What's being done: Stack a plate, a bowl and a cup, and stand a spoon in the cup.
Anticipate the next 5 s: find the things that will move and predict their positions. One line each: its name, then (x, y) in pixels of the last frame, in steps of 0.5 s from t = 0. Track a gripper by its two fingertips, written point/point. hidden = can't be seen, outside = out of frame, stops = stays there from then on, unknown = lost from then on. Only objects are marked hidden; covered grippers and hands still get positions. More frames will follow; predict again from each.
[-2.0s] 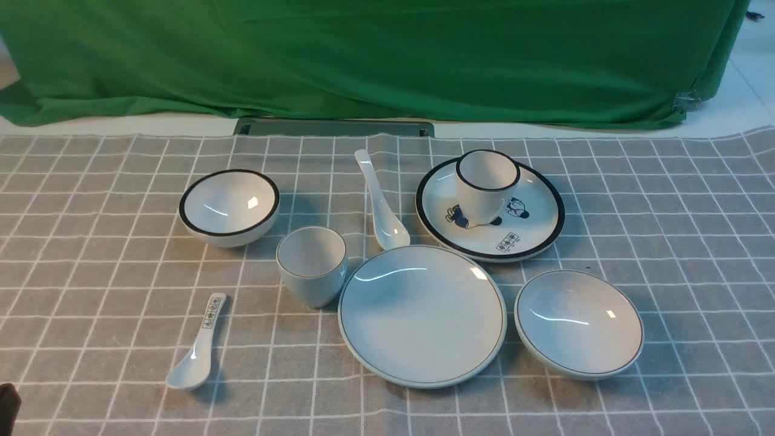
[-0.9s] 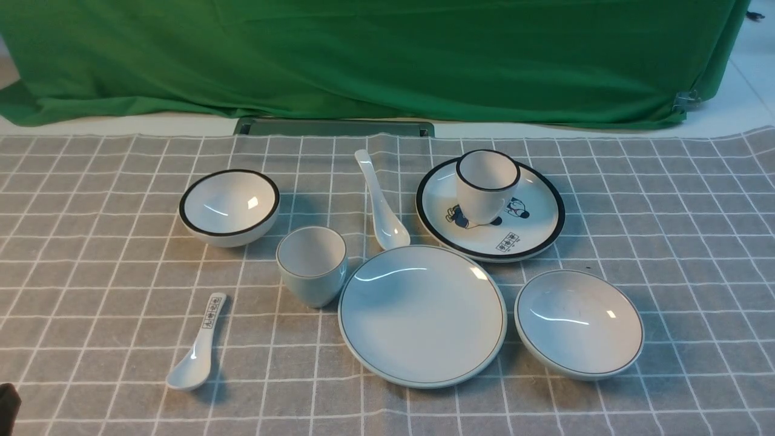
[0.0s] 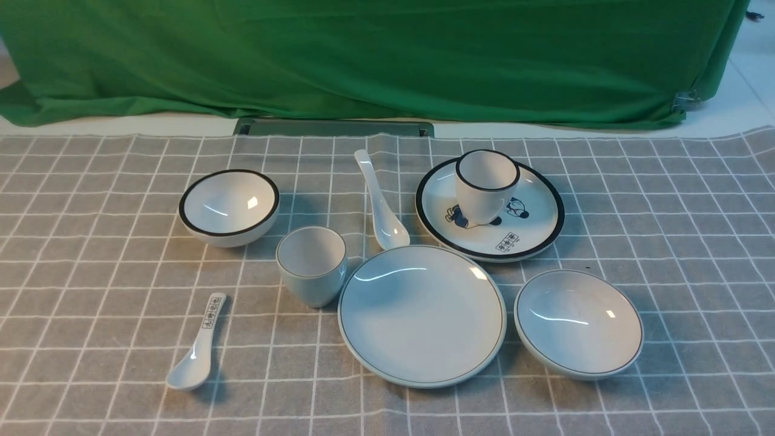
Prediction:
white bowl with thin rim line: (579, 325) (579, 325) (579, 325) (579, 325) (579, 325) (584, 320) (454, 288) (438, 293) (425, 306) stops
robot's left gripper: outside (158, 321)/(160, 322) (183, 341)/(185, 342) (190, 359)/(192, 360) (182, 350)/(184, 351) (182, 350)/(183, 351) (182, 352)/(184, 353) (182, 351)/(183, 353) (190, 352)/(192, 353) (246, 300)/(247, 301) (311, 239)/(323, 258)
robot's right gripper: outside outside outside (623, 337)/(642, 321) (537, 373)/(563, 340) (535, 368)/(544, 349) (418, 316)/(421, 307) (397, 328)/(400, 320) (375, 359)/(395, 317) (498, 297)/(505, 281) (629, 388)/(636, 371)

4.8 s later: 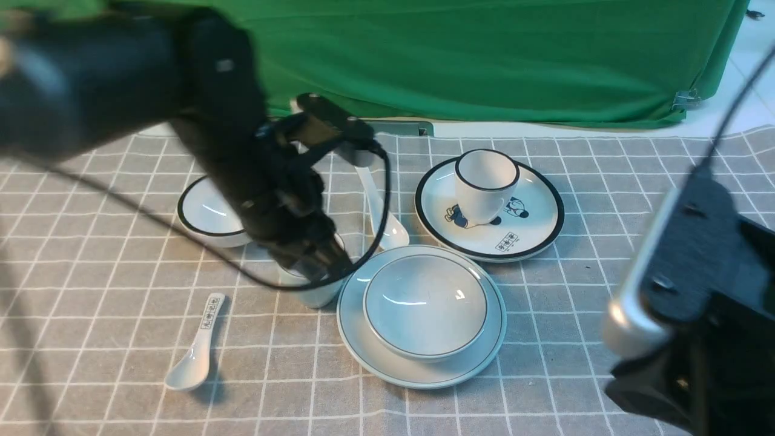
white cup with thin rim line: (312, 265) (344, 266) (375, 267) (407, 268) (414, 274) (421, 281) stops
plain white ceramic spoon: (380, 205) (380, 205) (380, 205) (380, 205) (380, 205) (380, 205) (380, 205) (380, 205) (380, 205) (380, 205) (339, 207)
robot's left gripper: (309, 259)/(313, 263) (316, 247)/(332, 278) (320, 259)/(321, 261) (427, 286)/(428, 288) (440, 296)/(442, 299) (439, 293)/(445, 307) (445, 193)/(468, 220) (366, 157)/(381, 162) (350, 158)/(392, 162) (358, 168)/(392, 171) (378, 164)/(380, 164)
robot's right gripper: (603, 364)/(609, 349) (638, 410)/(647, 391) (649, 406)/(658, 386) (672, 406)/(682, 385) (673, 424)/(684, 401) (669, 420)/(680, 397) (649, 397)/(662, 372) (674, 391)/(689, 365) (674, 392)/(690, 366) (674, 393)/(690, 365) (691, 411)/(708, 383)

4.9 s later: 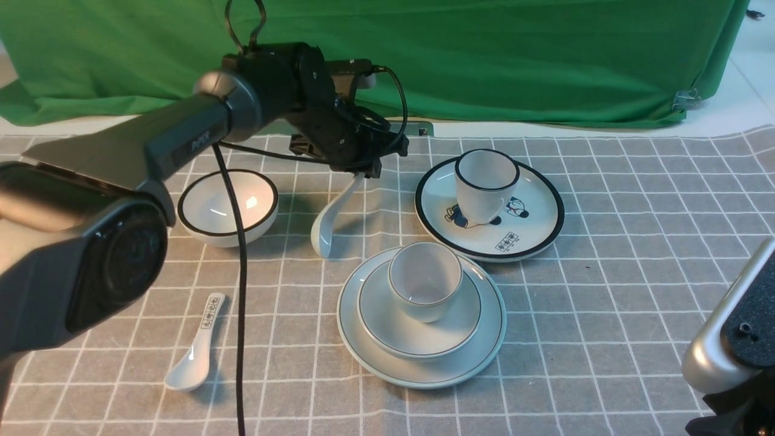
plain white ceramic spoon: (335, 213) (360, 168) (399, 183) (427, 203) (427, 223) (437, 258) (446, 275) stops
robot's left gripper: (379, 167)/(380, 167) (419, 89)/(421, 90) (464, 129)/(467, 130) (520, 111)/(522, 112) (495, 139)/(498, 140) (511, 169)/(520, 177) (497, 158)/(526, 182) (302, 82)/(303, 82) (135, 300)/(136, 301) (166, 398)/(167, 398) (172, 426)/(173, 427)
robot's right gripper: (688, 409)/(706, 380) (701, 404)/(718, 376) (751, 389)/(772, 362) (751, 389)/(773, 364) (741, 375)/(763, 351) (741, 377)/(763, 352) (742, 378)/(765, 354) (740, 346)/(762, 323) (746, 332)/(751, 328) (744, 335)/(755, 325) outside

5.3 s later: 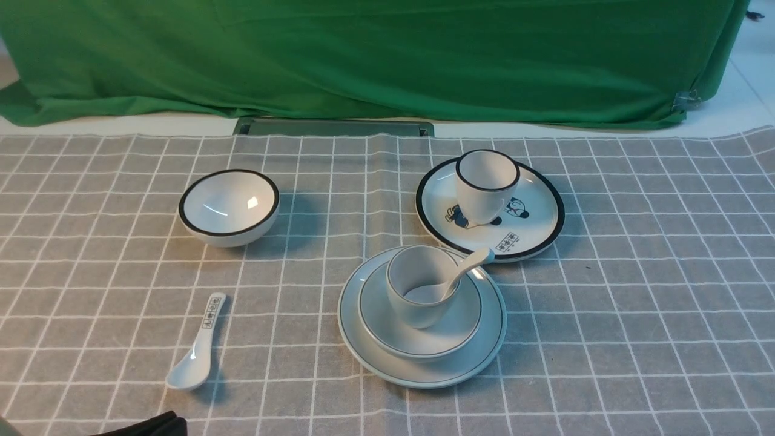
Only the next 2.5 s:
robot's left gripper: (172, 426)/(173, 427) (172, 425)/(173, 427) (172, 425)/(173, 427) (169, 415)/(170, 416) outside outside

